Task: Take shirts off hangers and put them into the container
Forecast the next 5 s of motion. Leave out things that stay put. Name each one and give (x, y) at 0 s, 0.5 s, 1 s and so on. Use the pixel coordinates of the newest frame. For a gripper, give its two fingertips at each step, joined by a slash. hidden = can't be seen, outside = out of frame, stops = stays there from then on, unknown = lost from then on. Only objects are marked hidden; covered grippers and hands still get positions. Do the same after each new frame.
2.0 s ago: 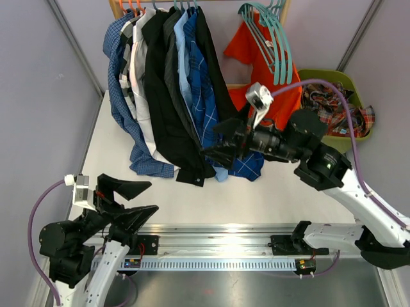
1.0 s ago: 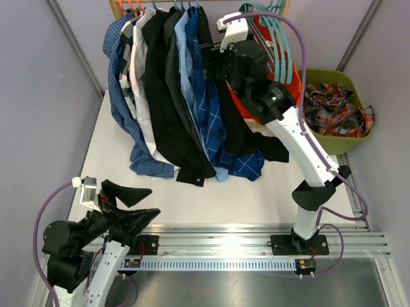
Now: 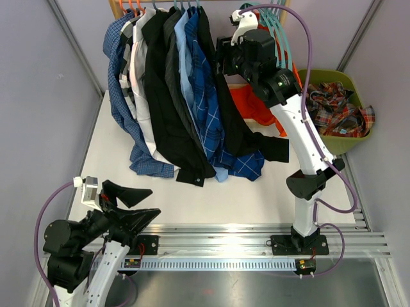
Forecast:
black shirt: (232, 107) (232, 107) (233, 105) (244, 93) (254, 97) (266, 154) (233, 185) (235, 180) (237, 176) stops
teal plastic hanger: (204, 32) (206, 32) (211, 31) (231, 31) (250, 51) (246, 131) (229, 188) (215, 170) (203, 153) (209, 159) (214, 165)
blue plaid shirt: (213, 115) (213, 115) (215, 114) (215, 112) (213, 111) (203, 107) (198, 102) (199, 104) stops
robot's left gripper: (151, 190)/(159, 208) (151, 192)/(159, 209) (148, 193)/(157, 211) (148, 193)/(156, 210) (149, 189)/(157, 206) (146, 171)/(154, 192) (154, 149)/(159, 170) (162, 141)/(163, 163) (194, 141)/(200, 163) (204, 134)/(226, 152) (200, 128)/(228, 141)
robot's right gripper: (213, 59)/(228, 56) (210, 59)/(221, 57) (215, 59)/(217, 58) (237, 36)/(240, 36) (270, 62)/(274, 62) (284, 155)/(286, 153) (277, 195)/(277, 191) (242, 160)/(243, 159) (243, 157)/(243, 155) (249, 157)/(250, 155) (253, 165)/(253, 163)

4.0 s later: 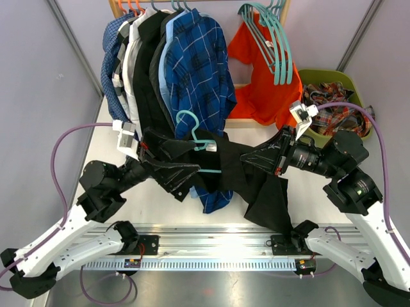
black shirt: (237, 176) (238, 177) (239, 179) (239, 179) (232, 174) (216, 161) (205, 169) (219, 178) (228, 186) (212, 190) (214, 201)
teal plastic hanger: (202, 153) (208, 159) (214, 165) (216, 167) (207, 158) (187, 142) (173, 151) (177, 163) (180, 174) (177, 166) (190, 151)
robot's left gripper: (195, 143)/(199, 164) (203, 134)/(224, 152) (202, 130)/(230, 143) (206, 123)/(229, 130) (223, 126)/(224, 127) (195, 97)/(197, 98) (168, 118)/(169, 119) (170, 157)/(171, 158) (160, 163)/(161, 164) (152, 154)/(153, 155) (195, 139)/(196, 140)
robot's right gripper: (242, 156)/(243, 154) (249, 157)/(250, 155) (252, 162)/(253, 160) (256, 174)/(256, 172) (255, 167)/(255, 165) (244, 174)/(250, 165) (261, 170)/(261, 170) (303, 149)/(303, 149) (326, 144)/(326, 144) (257, 163)/(257, 163) (224, 188)/(224, 188)

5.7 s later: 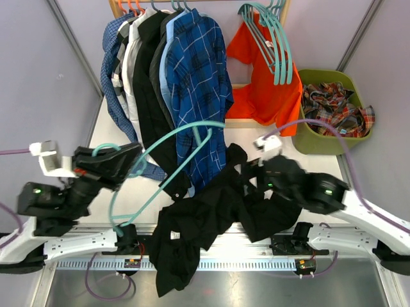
teal plastic hanger: (158, 168) (168, 219) (169, 220) (171, 220) (177, 213) (207, 165) (236, 96) (253, 47) (248, 38) (248, 35) (253, 38)
robot's left gripper: (141, 143)/(142, 145) (177, 198)/(177, 199) (191, 205)/(191, 207) (189, 200)/(189, 202) (180, 175)/(189, 201) (134, 155)/(146, 175) (142, 166)/(157, 180) (141, 169)/(154, 184) stops
robot's right gripper: (238, 179)/(259, 170) (236, 199)/(247, 181) (225, 221)/(226, 201) (221, 224)/(221, 222) (225, 225)/(225, 223) (261, 182)/(262, 180) (281, 124)/(283, 124) (268, 77)/(270, 77) (259, 67)/(261, 66) (261, 58)/(264, 58) (253, 82)/(267, 83)

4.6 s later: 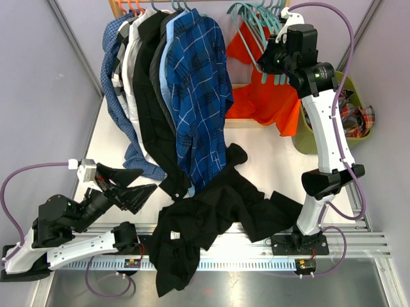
black shirt: (218, 216) (218, 216) (218, 216) (216, 216) (215, 216) (250, 202) (276, 176) (304, 141) (339, 73) (361, 69) (350, 95)
teal plastic hanger: (248, 36) (256, 38) (260, 41) stops
blue plaid shirt: (199, 104) (199, 104) (199, 104) (199, 104) (199, 104) (206, 106) (208, 109) stops
robot's left gripper: (143, 170)/(156, 184) (143, 170)/(156, 184) (147, 173)/(160, 186) (149, 175)/(162, 188) (144, 175)/(155, 189) (147, 177)/(157, 190) (161, 178)/(173, 193) (159, 177)/(170, 193) (151, 178)/(160, 194) (146, 180)/(153, 192) (153, 184)/(161, 194)
robot's right gripper: (261, 62)/(263, 62) (248, 100)/(265, 99) (211, 204)/(229, 192) (181, 234)/(199, 221) (188, 232)/(192, 230) (250, 201)/(250, 201) (304, 157)/(304, 157) (339, 89)/(339, 89) outside outside (348, 53)/(348, 53)

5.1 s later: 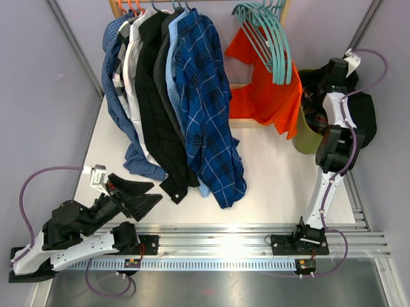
blue plaid shirt: (209, 111) (209, 111) (209, 111) (209, 111) (209, 111) (209, 111) (209, 111) (209, 111) (213, 111) (215, 111) (221, 110)
robot's left gripper: (153, 184)/(161, 195) (161, 187)/(169, 197) (158, 186)/(166, 197) (155, 186)/(163, 198) (151, 185)/(159, 197) (152, 185)/(159, 199) (154, 186)/(159, 202) (158, 189)/(163, 204) (162, 191)/(168, 206) stops
robot's right gripper: (329, 81)/(329, 81) (314, 107)/(314, 107) (311, 99)/(311, 99) (301, 91)/(315, 104) (346, 42)/(370, 60) (233, 76)/(257, 68) (177, 64)/(201, 55) (169, 61)/(196, 60) (180, 58)/(207, 58) (188, 52)/(215, 52) (194, 48)/(219, 49)

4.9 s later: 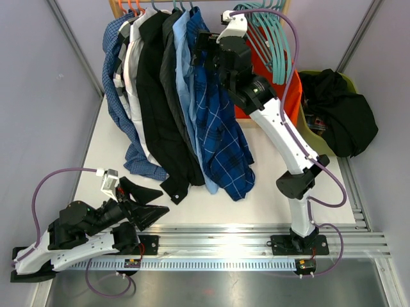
blue plaid shirt: (220, 110) (224, 109) (226, 108) (228, 107) (229, 107) (229, 106) (230, 102) (235, 96) (240, 93) (240, 136) (241, 166)
gray-blue plastic hanger: (199, 33) (201, 33) (203, 33) (205, 33) (204, 33) (206, 32) (212, 32) (220, 26) (238, 27) (239, 108) (239, 161)
robot's left gripper: (162, 192)/(168, 208) (162, 192)/(168, 208) (165, 194)/(172, 208) (165, 194)/(172, 208) (166, 194)/(172, 209) (166, 195)/(172, 209) (166, 195)/(172, 210) (167, 196)/(174, 210) (167, 194)/(173, 209) (178, 174)/(191, 189) (214, 157)/(231, 171)
robot's right gripper: (195, 48)/(220, 50) (201, 62)/(222, 61) (216, 59)/(238, 53) (209, 66)/(219, 60) (215, 58)/(226, 52) (216, 52)/(224, 49) (223, 53)/(225, 52) (231, 34)/(234, 34) (251, 45)/(254, 44) (277, 144)/(279, 143) (265, 189)/(267, 188)

